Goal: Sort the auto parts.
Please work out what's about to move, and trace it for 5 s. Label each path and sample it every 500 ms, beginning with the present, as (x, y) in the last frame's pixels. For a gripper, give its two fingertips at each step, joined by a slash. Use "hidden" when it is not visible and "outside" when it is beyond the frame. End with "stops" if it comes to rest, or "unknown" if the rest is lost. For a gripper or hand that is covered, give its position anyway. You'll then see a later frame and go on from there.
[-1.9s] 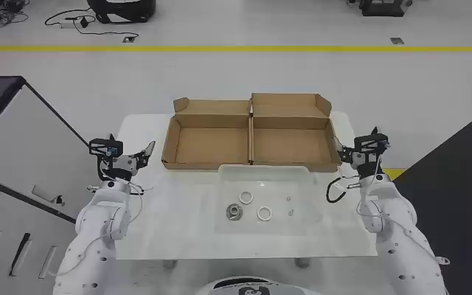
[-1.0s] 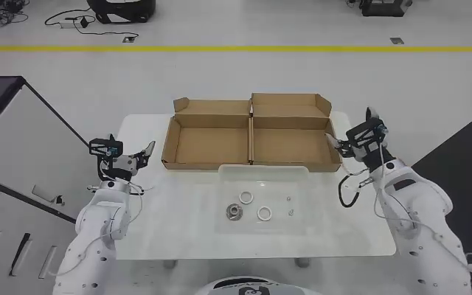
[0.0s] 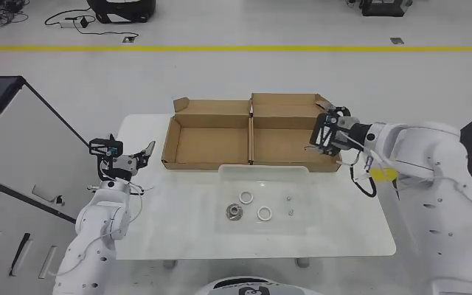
robot's right gripper: (304, 152)/(321, 101) (298, 163)/(300, 109) (301, 184)/(288, 132) (305, 204)/(289, 153) (306, 211)/(290, 163) (297, 212)/(286, 166) (294, 215)/(287, 171) (293, 215)/(288, 178) (295, 217)/(290, 187) (294, 220)/(291, 197) (294, 221)/(291, 199)

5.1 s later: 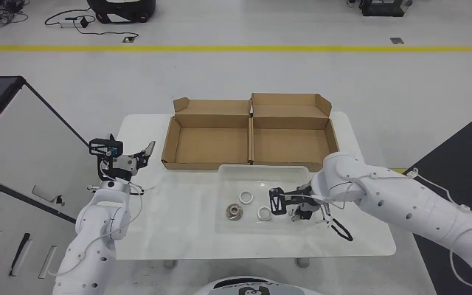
silver hex bolt: (291, 212) (291, 212) (291, 213) (289, 212) (284, 203) (282, 191) (280, 173) (271, 158) (254, 149) (255, 139) (297, 142)
robot's right gripper: (294, 221)/(291, 199) (294, 220)/(291, 199) (293, 218)/(291, 202) (291, 209)/(290, 209) (283, 201)/(283, 200) (284, 188)/(284, 188) (282, 170)/(282, 169) (271, 152)/(271, 151) (252, 142)/(252, 141) (257, 133)/(257, 133) (297, 134)/(297, 133)

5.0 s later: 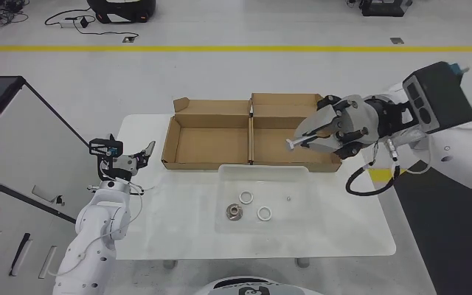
silver hex bolt: (297, 142) (297, 142) (302, 146) (334, 163) (393, 177) (349, 181) (353, 188) (396, 192) (337, 190) (296, 192) (317, 196)
robot's right gripper: (297, 134)/(297, 133) (298, 133)/(298, 133) (299, 134)/(299, 133) (328, 155)/(327, 153) (424, 152)/(422, 150) (331, 168)/(330, 167) (330, 172)/(330, 171) (422, 170)/(421, 169) (317, 176)/(316, 175) (283, 181)/(282, 179) (331, 190)/(330, 189)

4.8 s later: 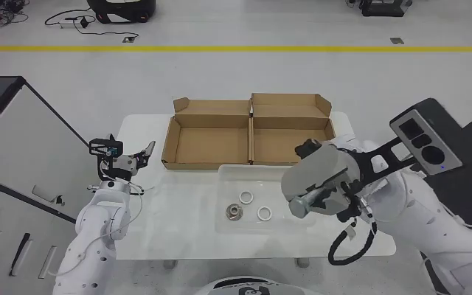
silver hex bolt: (307, 201) (332, 188) (336, 175) (343, 183) (344, 184) (344, 146) (349, 106) (323, 82) (300, 88) (302, 108) (300, 114)
robot's right gripper: (303, 188)/(302, 187) (362, 180)/(361, 179) (329, 162)/(328, 161) (336, 171)/(335, 169) (336, 171)/(335, 169) (346, 135)/(345, 134) (354, 101)/(354, 100) (329, 76)/(329, 76) (291, 86)/(291, 85) (302, 106)/(302, 105) (301, 111)/(301, 111)

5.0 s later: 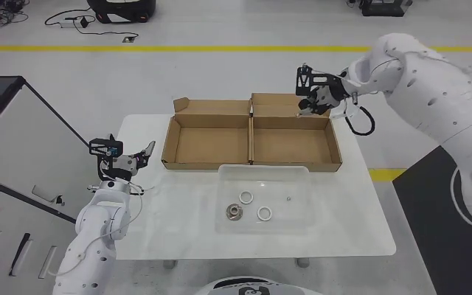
silver hex bolt: (300, 114) (309, 128) (311, 137) (312, 145) (310, 152) (313, 150) (309, 151) (304, 152) (300, 153) stops
robot's right gripper: (301, 111)/(301, 111) (309, 124)/(309, 124) (312, 136)/(312, 136) (312, 142)/(312, 142) (310, 149)/(310, 149) (313, 148)/(313, 148) (312, 148)/(312, 148) (310, 154)/(314, 142) (304, 157)/(313, 131) (295, 146)/(304, 116) (293, 146)/(302, 116)

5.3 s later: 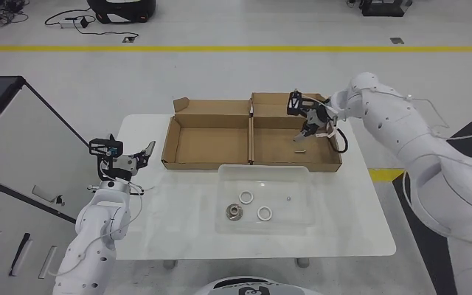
robot's right gripper: (294, 143)/(301, 111) (296, 151)/(297, 114) (297, 175)/(296, 132) (297, 190)/(295, 145) (297, 190)/(295, 145) (298, 201)/(294, 154) (305, 217)/(303, 170) (300, 209)/(298, 173) (293, 204)/(291, 179) (289, 205)/(288, 184) (289, 206)/(289, 187)

